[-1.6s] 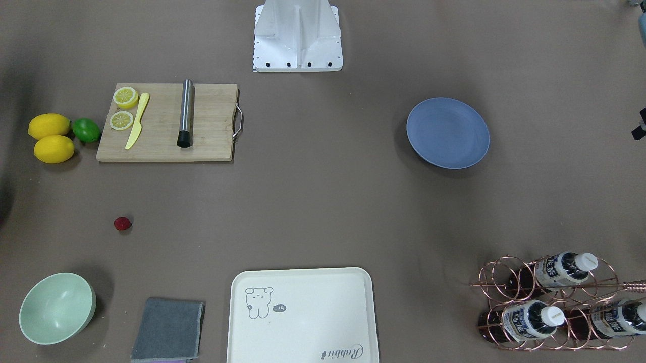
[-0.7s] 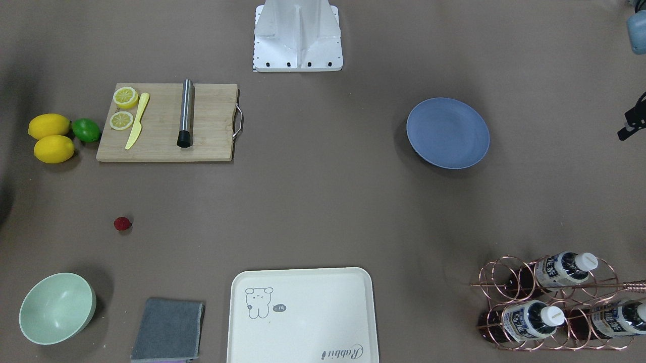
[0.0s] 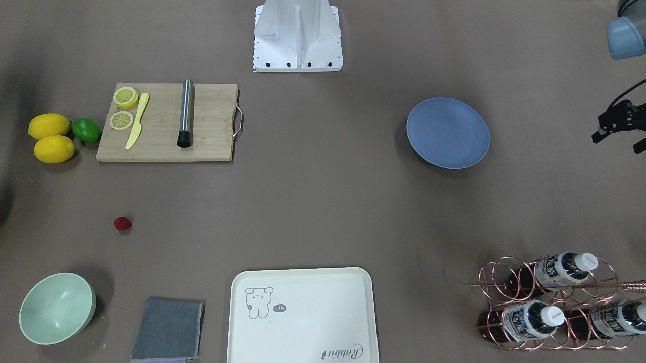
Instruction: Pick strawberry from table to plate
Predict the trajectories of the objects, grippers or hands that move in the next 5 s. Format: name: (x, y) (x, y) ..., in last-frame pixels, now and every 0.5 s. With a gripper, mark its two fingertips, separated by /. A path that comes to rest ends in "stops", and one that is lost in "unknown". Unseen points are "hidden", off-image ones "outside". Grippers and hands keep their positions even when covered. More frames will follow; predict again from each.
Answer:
blue plate: (448, 133) (448, 133) (448, 133) (448, 133) (448, 133) (446, 135) (427, 146) (408, 157) (354, 164) (312, 163) (299, 164)
robot's left gripper: (633, 151)/(595, 141) (576, 156)/(541, 149) (513, 153)/(482, 148) (494, 150)/(464, 145) (501, 147)/(472, 141) (494, 146)/(475, 142) (483, 145)/(482, 144) (457, 155)/(456, 154) (398, 165)/(396, 164) (357, 159)/(356, 159) (343, 159)/(342, 159)
robot's right gripper: outside outside outside (22, 160)/outside (50, 161)/(8, 170) (57, 162)/(17, 171) (61, 163)/(20, 172) (74, 178)/(32, 189) (110, 205)/(70, 215) (133, 215)/(96, 225) (141, 217)/(109, 226)

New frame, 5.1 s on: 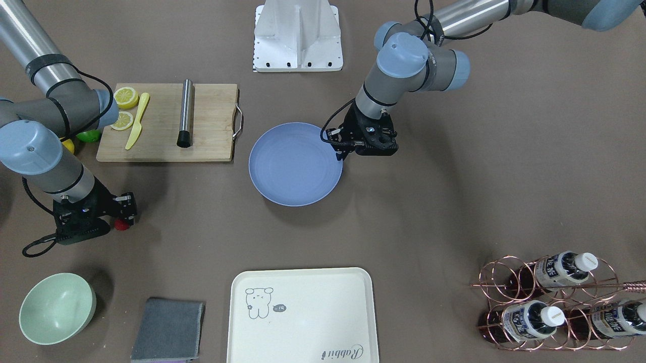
red strawberry: (122, 224) (160, 212) (198, 200) (235, 188) (269, 176) (298, 166) (297, 169) stops
robot's left gripper: (341, 158)/(340, 158) (345, 158)/(334, 158) (381, 171)/(348, 171) (416, 189)/(383, 190) (438, 194)/(403, 195) (456, 192)/(422, 195) (471, 195)/(436, 198) (561, 204)/(521, 205) outside/(634, 183) outside outside
robot's right gripper: (140, 218)/(112, 225) (141, 219)/(128, 223) (212, 197)/(199, 200) (302, 163)/(289, 167) (313, 160)/(301, 163) (307, 165)/(296, 168) (307, 166)/(283, 171) (245, 182)/(205, 189) (52, 213)/(2, 217) outside outside

